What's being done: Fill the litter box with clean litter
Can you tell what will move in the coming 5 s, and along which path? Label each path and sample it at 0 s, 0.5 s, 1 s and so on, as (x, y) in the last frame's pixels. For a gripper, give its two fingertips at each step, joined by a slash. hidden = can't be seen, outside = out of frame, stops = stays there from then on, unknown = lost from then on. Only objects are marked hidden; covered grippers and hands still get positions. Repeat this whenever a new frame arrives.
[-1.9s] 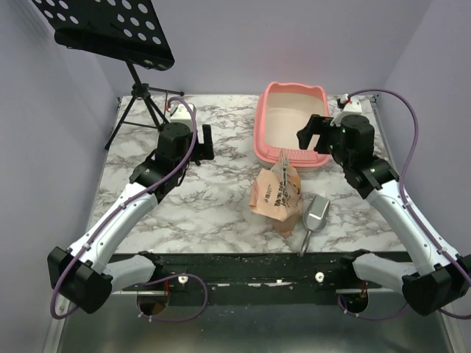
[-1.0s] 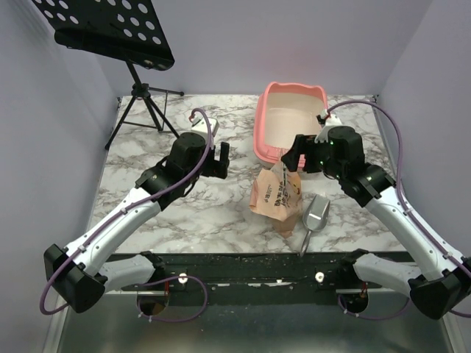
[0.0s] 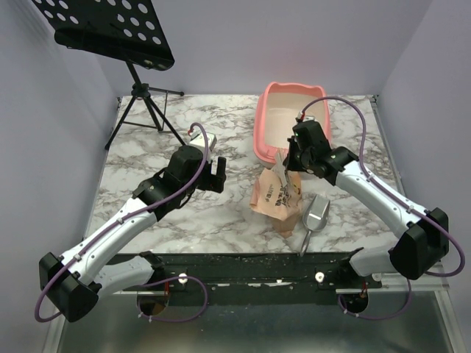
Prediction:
peach printed litter bag: (277, 196) (277, 196) (277, 196) (277, 196) (277, 196) (277, 196) (277, 196) (277, 196) (277, 197) (275, 199) (257, 190)
white bag clip: (282, 171) (297, 152) (336, 174) (341, 183) (338, 185) stops
robot's right gripper: (287, 163)/(287, 163) (304, 145)/(304, 145) (343, 161)/(343, 161) (352, 177)/(352, 177) (345, 171)/(353, 178) (335, 160)/(348, 169) (286, 155)/(304, 156) (271, 169)/(290, 167) (281, 178)/(282, 178) (279, 179)/(279, 179) (267, 168)/(267, 168)

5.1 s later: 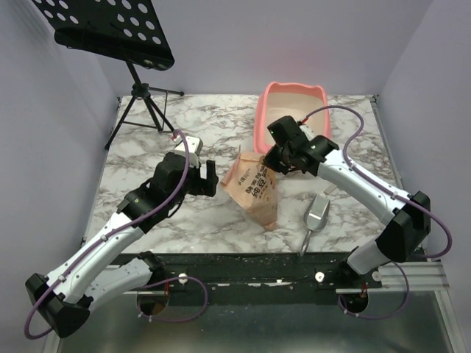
peach printed litter bag: (253, 188) (247, 181) (247, 181) (248, 181) (251, 182) (248, 178) (236, 172) (233, 192) (235, 219) (240, 217) (242, 207)
robot's left gripper: (193, 172)/(218, 178) (192, 166)/(217, 168) (219, 163)/(241, 167) (225, 172)/(246, 176) (234, 177)/(241, 178) (238, 158)/(238, 158) (235, 143)/(235, 143) (226, 182)/(226, 182) (227, 196)/(227, 196) (233, 195)/(233, 195) (238, 183)/(238, 183)
robot's right gripper: (265, 162)/(265, 162) (256, 156)/(258, 158) (255, 143)/(271, 152) (262, 150)/(279, 157) (263, 152)/(279, 159) (264, 155)/(280, 160) (267, 154)/(284, 157) (274, 153)/(293, 147) (256, 162)/(267, 144) (271, 179)/(272, 157) (263, 205)/(258, 184)

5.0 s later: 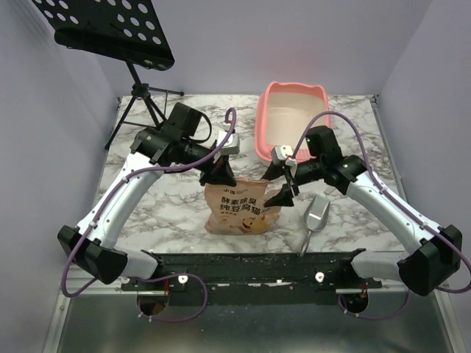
peach printed litter bag: (241, 207) (244, 208) (242, 197) (237, 184) (238, 185) (237, 189) (236, 191) (236, 191) (236, 191) (235, 191) (235, 186)
robot's left gripper: (238, 183)/(238, 183) (235, 185)/(235, 185) (224, 161)/(224, 161) (221, 146)/(221, 146) (214, 158)/(214, 158) (209, 166)/(209, 166) (206, 169)/(206, 169) (205, 169)/(205, 169) (205, 169)/(205, 169) (207, 169)/(207, 169) (215, 158)/(215, 158)
robot's right gripper: (264, 204)/(258, 183) (247, 204)/(243, 192) (234, 182)/(234, 182) (230, 169)/(230, 169) (230, 166)/(238, 154) (251, 161)/(251, 161) (245, 181)/(245, 181) (238, 187)/(238, 187) (237, 194)/(239, 188) (240, 188)/(247, 174) (243, 172)/(253, 157)

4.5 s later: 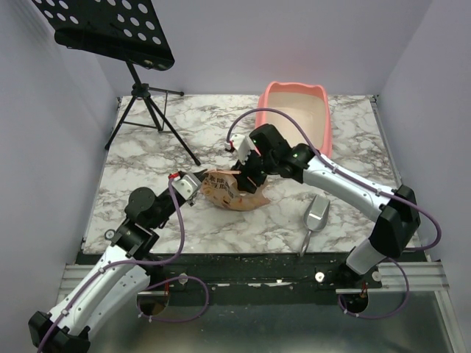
peach printed litter bag: (235, 190) (235, 186) (235, 182) (236, 177) (235, 174) stops
metal scoop: (314, 221) (314, 221) (314, 221) (314, 221) (314, 221) (314, 221) (313, 222) (296, 198) (274, 172) (261, 175) (252, 175)
robot's left gripper: (208, 169)/(208, 169) (214, 158)/(214, 158) (214, 157)/(214, 157) (217, 151)/(221, 156) (200, 138)/(219, 155) (199, 138)/(219, 156) (202, 140)/(221, 157) (206, 120)/(224, 138) (222, 133)/(239, 151) (229, 151)/(245, 164) (233, 159)/(246, 168)
robot's right gripper: (240, 187)/(247, 173) (244, 171)/(254, 157) (276, 152)/(300, 143) (300, 203)/(321, 206) (301, 229)/(321, 235) (299, 235)/(312, 240) (309, 238)/(309, 238) (295, 196)/(295, 196) (292, 186)/(292, 186) (285, 192)/(285, 192) (273, 189)/(274, 189)

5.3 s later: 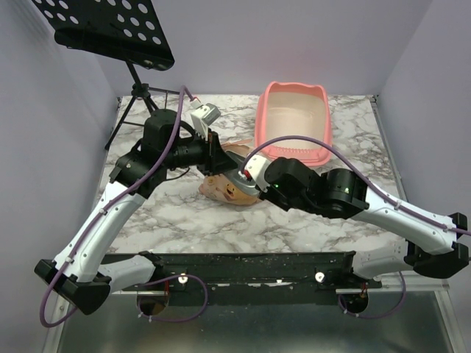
metal scoop: (249, 175) (238, 166) (223, 148) (221, 138) (225, 140) (226, 140) (226, 139) (226, 138) (226, 138) (227, 140) (235, 142)
robot's left gripper: (237, 163)/(238, 164) (226, 161)/(226, 161) (195, 138)/(195, 138) (201, 132)/(201, 132) (202, 134)/(202, 134) (203, 133)/(203, 133) (203, 131)/(203, 131) (203, 131)/(203, 131) (203, 131)/(203, 131) (203, 131)/(203, 131) (202, 137)/(208, 142)
robot's right gripper: (271, 190)/(271, 190) (262, 194)/(278, 170) (264, 132)/(288, 123) (266, 139)/(276, 126) (264, 148)/(269, 134) (262, 150)/(265, 139) (260, 149)/(261, 139) (257, 147)/(257, 141) (255, 147)/(255, 142) (254, 145)/(254, 141) (261, 149)/(262, 146)

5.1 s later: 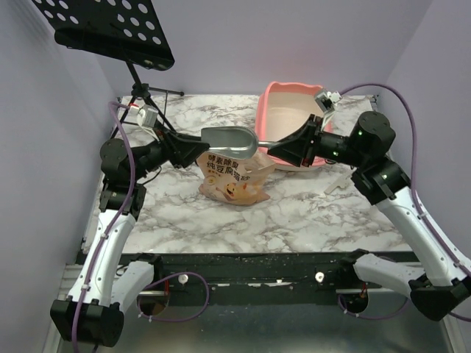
peach printed litter bag: (235, 174) (235, 174) (235, 174) (235, 174) (236, 177) (237, 185) (238, 191) stops
metal scoop: (241, 143) (269, 146) (291, 150) (288, 153) (281, 161) (273, 170) (263, 179) (265, 183) (264, 183) (262, 181) (256, 183)
robot's left gripper: (203, 138)/(209, 143) (209, 124)/(218, 133) (214, 129)/(221, 142) (221, 144)/(225, 152) (222, 162)/(222, 162) (219, 169)/(219, 169) (216, 180)/(216, 180) stops
robot's right gripper: (269, 149)/(271, 145) (290, 155)/(295, 153) (310, 161)/(315, 159) (304, 163)/(309, 161) (296, 165)/(300, 163) (288, 172)/(293, 170) (276, 179)/(281, 176) (280, 185)/(284, 181) (285, 184)/(288, 178) (270, 182)/(273, 177) (265, 180)/(270, 177)

